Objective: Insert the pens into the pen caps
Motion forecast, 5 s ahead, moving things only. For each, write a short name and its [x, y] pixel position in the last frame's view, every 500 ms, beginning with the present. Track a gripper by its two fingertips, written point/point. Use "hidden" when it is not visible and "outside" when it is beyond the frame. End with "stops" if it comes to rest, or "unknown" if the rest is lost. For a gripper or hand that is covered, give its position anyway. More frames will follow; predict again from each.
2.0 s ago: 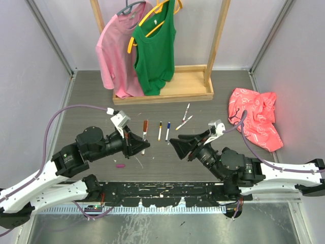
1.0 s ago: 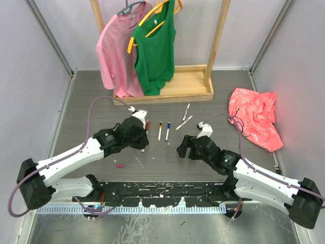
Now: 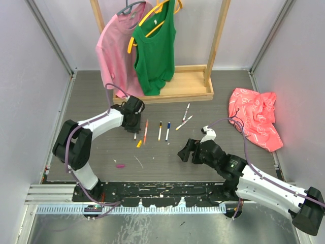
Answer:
white pen with yellow end: [184, 123] [184, 123] [184, 123] [184, 123] [184, 123] [184, 123] [184, 123] [184, 123] [185, 123] [190, 126] [196, 128]
robot's left gripper: [136, 132]/[137, 132] [134, 134]/[136, 134] [134, 135]/[136, 135] [131, 133]/[135, 133] [124, 123]/[130, 124] [113, 133]/[122, 134] [113, 136]/[122, 137] stops
robot's right gripper: [179, 153]/[192, 154] [178, 155]/[191, 156] [178, 156]/[191, 156] [178, 156]/[191, 156] [181, 151]/[195, 151] [181, 135]/[196, 135] [181, 123]/[193, 127] [179, 121]/[189, 124] [182, 122]/[190, 125] [186, 125]/[190, 126] [199, 132]/[200, 133]

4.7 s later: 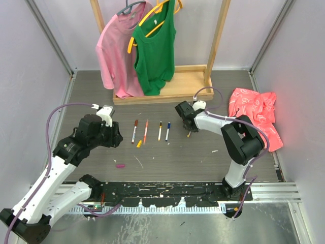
white pen with yellow end: [192, 127] [200, 129] [182, 128] [159, 131] [149, 129] [149, 128] [149, 130] [151, 133] [153, 137] [154, 139] [154, 141]
robot's left gripper: [114, 136]/[122, 138] [115, 137]/[123, 139] [121, 137]/[130, 138] [135, 139]/[141, 139] [146, 142]/[152, 143] [148, 139]/[152, 140] [150, 140]/[151, 140] [151, 144]/[152, 145] [153, 148]/[153, 149] [154, 151]/[155, 152] [151, 147]/[154, 149]
robot's right gripper: [192, 128]/[193, 128] [198, 130]/[200, 130] [181, 130]/[183, 130] [157, 131]/[158, 131] [148, 131]/[149, 131] [148, 131]/[148, 131] [148, 133]/[150, 133] [153, 132]/[157, 133] [155, 130]/[160, 132] stops

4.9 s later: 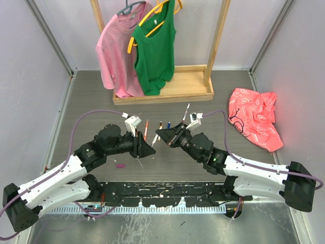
white pen with yellow end: [154, 140] [153, 144] [152, 145] [152, 145] [145, 144] [126, 137] [109, 138] [99, 139] [94, 140] stops
robot's left gripper: [152, 149]/[155, 150] [150, 141]/[154, 142] [152, 142]/[156, 143] [153, 144]/[155, 144] [150, 144]/[152, 144] [128, 136]/[130, 137] [108, 137]/[109, 138] [99, 138]/[101, 138] [95, 138]/[97, 138] stops
robot's right gripper: [157, 130]/[158, 131] [155, 134]/[156, 134] [153, 134]/[154, 134] [153, 135]/[154, 135] [153, 135]/[156, 135] [152, 133]/[159, 133] [137, 144]/[142, 140] [133, 147]/[139, 140] [135, 148]/[141, 139] [135, 148]/[140, 141] [143, 147]/[150, 142]

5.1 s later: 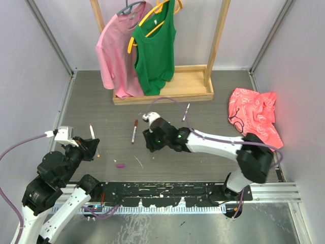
white pen with yellow end: [94, 140] [95, 140] [95, 140] [96, 140] [96, 140] [96, 140] [97, 139] [98, 139] [98, 139] [104, 139] [112, 138]
yellow pen cap: hidden hidden hidden hidden [179, 157] [179, 157] [179, 157] [179, 157] [178, 159] [175, 152] [170, 142]
robot's left gripper: [96, 138]/[98, 138] [97, 138]/[99, 138] [97, 138]/[99, 138] [97, 138]/[99, 138] [98, 138]/[99, 138] [98, 138]/[100, 138] [98, 138]/[100, 138] [99, 138]/[101, 138] [99, 138]/[101, 138] [99, 138]/[101, 138] [108, 138]/[110, 138]
robot's right gripper: [148, 146]/[155, 141] [173, 148]/[181, 148] [174, 155]/[182, 156] [172, 153]/[182, 151] [170, 159]/[176, 150] [173, 158]/[176, 150] [174, 159]/[177, 153] [175, 160]/[177, 155] [176, 160]/[178, 157] [174, 157]/[176, 155] [170, 143]/[172, 141]

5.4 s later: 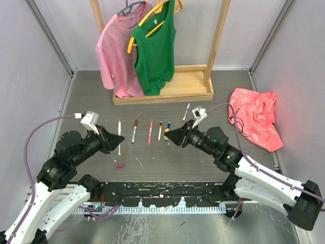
white pen with yellow end: [119, 137] [139, 142] [160, 149] [162, 148] [161, 149] [161, 149] [160, 149] [157, 149] [155, 150] stops
yellow pen cap: [166, 134] [178, 123] [177, 126] [174, 125] [173, 125] [170, 127] [168, 129] [163, 132] [159, 135] stops
robot's left gripper: [122, 136]/[123, 137] [143, 142]/[144, 143] [162, 149]/[164, 149] [165, 147]/[166, 149] [164, 148]/[165, 149] [163, 148]/[164, 149] [162, 148]/[163, 149] [161, 147]/[162, 148] [157, 147]/[158, 148] [156, 144]/[157, 145] [158, 147]/[159, 149]
robot's right gripper: [165, 132]/[167, 131] [176, 122]/[177, 121] [176, 125]/[177, 124] [173, 123]/[174, 123] [172, 124]/[173, 123] [169, 126]/[170, 125] [168, 128]/[168, 127] [164, 131]/[164, 131] [158, 135]/[158, 134] [158, 140]/[161, 136] [164, 127]/[169, 121]

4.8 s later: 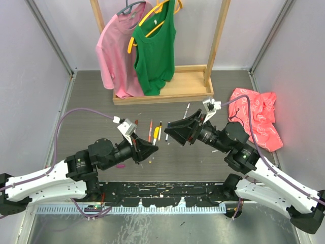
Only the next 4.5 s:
white pen with yellow end: [153, 147] [157, 151] [159, 153] [159, 153] [157, 155] [152, 159] [149, 161] [152, 152] [152, 150] [147, 144]
yellow pen cap: [156, 133] [160, 137] [163, 140] [164, 140] [162, 142] [157, 147] [155, 150] [158, 139] [158, 137] [152, 130]
robot's left gripper: [156, 145]/[157, 146] [161, 150]/[162, 152] [162, 151]/[163, 153] [163, 151]/[164, 152] [163, 151]/[163, 152] [157, 155]/[158, 157] [152, 159]/[153, 160] [156, 151]/[157, 153] [157, 149]/[158, 150] [150, 145]/[151, 146]
robot's right gripper: [165, 129]/[169, 123] [161, 127]/[165, 121] [157, 134]/[160, 127] [159, 135]/[159, 134] [158, 137]/[158, 135] [151, 143]/[151, 142] [148, 147]/[149, 146] [152, 137]/[155, 134] [166, 136]/[172, 126] [170, 142]/[186, 134]

